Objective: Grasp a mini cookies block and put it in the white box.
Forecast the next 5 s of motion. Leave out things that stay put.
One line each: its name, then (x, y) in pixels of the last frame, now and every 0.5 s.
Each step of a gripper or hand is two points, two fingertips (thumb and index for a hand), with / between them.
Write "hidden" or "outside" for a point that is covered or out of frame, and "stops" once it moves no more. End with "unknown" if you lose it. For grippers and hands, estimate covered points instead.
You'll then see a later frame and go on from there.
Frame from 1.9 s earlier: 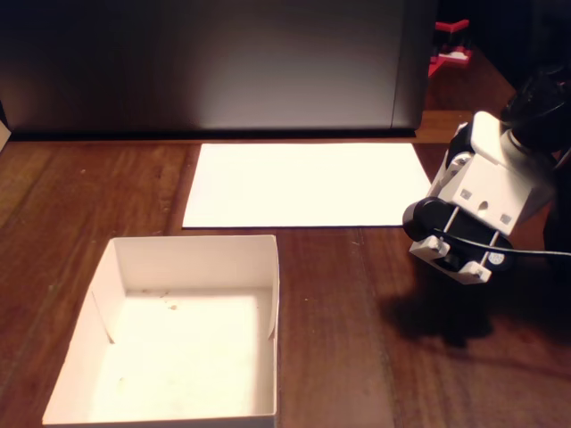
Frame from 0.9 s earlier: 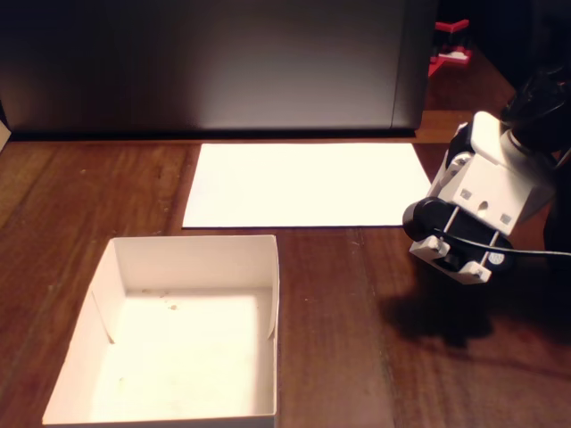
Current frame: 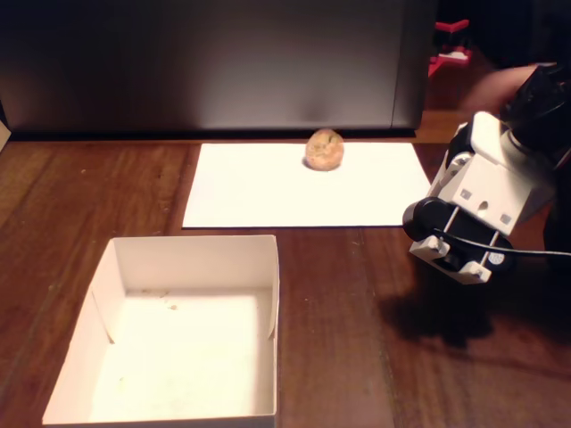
mini chocolate chip cookie: (324, 150) (323, 149) (309, 183) (313, 187) stops
human hand: (486, 134)/(462, 107) (378, 135)/(327, 114) (340, 164)/(277, 139) outside outside outside outside outside outside outside outside
gripper: (435, 253)/(435, 253) (435, 253)/(435, 253) (435, 253)/(435, 253) (435, 253)/(435, 253) (435, 253)/(435, 253) (435, 253)/(435, 253) (435, 253)/(435, 253) (385, 211)/(385, 211) (362, 77)/(361, 77) (354, 74)/(353, 72) (357, 116)/(353, 112)

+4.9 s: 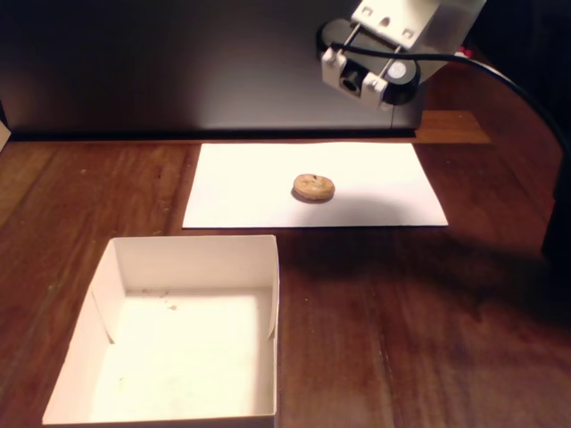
gripper: (355, 105)/(352, 102) (345, 125)/(338, 121) (327, 145)/(305, 132) (317, 163)/(277, 141) (323, 183)/(284, 160) (330, 183)/(287, 159) (335, 197)/(292, 176) (324, 189)/(281, 169) (329, 199)/(285, 181) (335, 208)/(293, 192) (332, 205)/(290, 189)

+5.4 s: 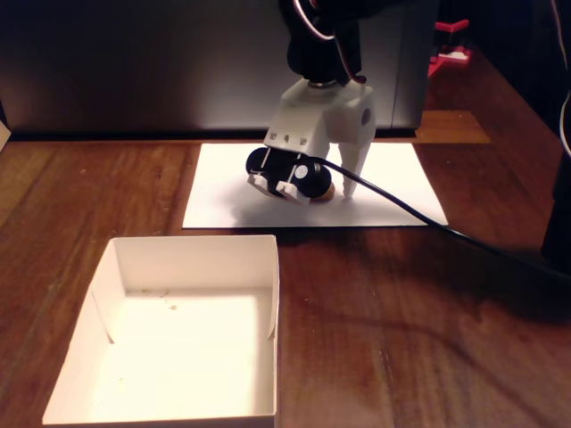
mini chocolate chip cookie: (314, 187) (314, 187) (314, 187) (317, 189) (320, 191) (320, 191) (316, 189) (305, 185) (304, 185) (297, 164) (272, 111)
gripper: (331, 207)/(288, 191) (326, 210)/(282, 194) (328, 212)/(283, 198) (330, 210)/(287, 196) (328, 210)/(299, 200) (326, 210)/(296, 198) (309, 204)/(279, 190) (307, 207)/(277, 192) (307, 207)/(279, 193) (305, 199)/(277, 185) (277, 131)/(246, 112)

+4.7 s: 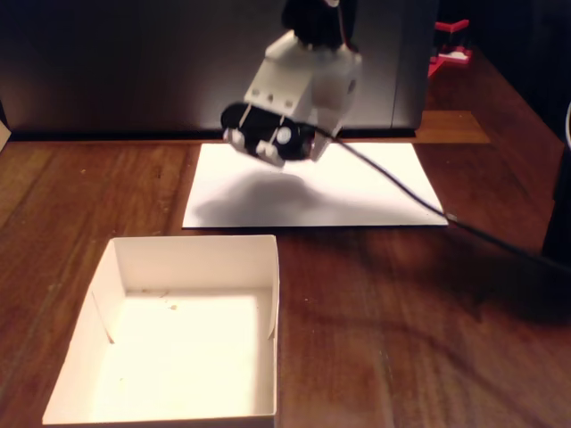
mini chocolate chip cookie: (293, 149) (258, 86) (218, 92) (179, 98) hidden hidden hidden hidden (207, 330) (231, 318) (236, 316)
gripper: (295, 171)/(266, 155) (249, 106)/(214, 83) (196, 92)/(151, 62) (164, 123)/(106, 89) (160, 196)/(97, 169) (176, 256)/(118, 240) (194, 293)/(139, 283) (189, 313)/(132, 304) (189, 311)/(101, 299) (192, 312)/(156, 307) (197, 275)/(196, 275)

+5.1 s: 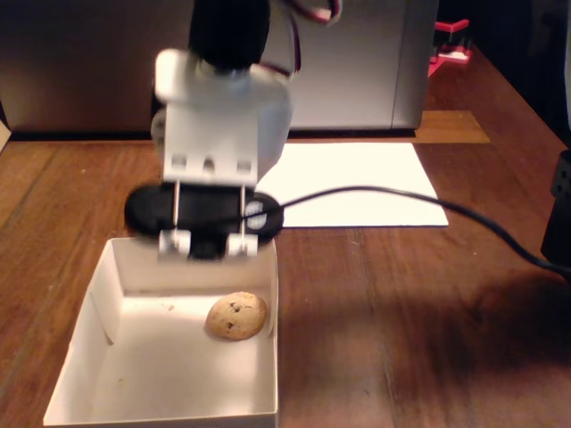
gripper: (194, 258)/(193, 258) (223, 143)/(222, 143) (271, 89)/(270, 89) (316, 134)/(315, 134) (350, 167)/(349, 167) (377, 193)/(376, 193) (395, 214)/(395, 214) (397, 225)/(397, 224) (393, 235)/(392, 234) (395, 257)/(395, 256) (413, 264)/(413, 264)

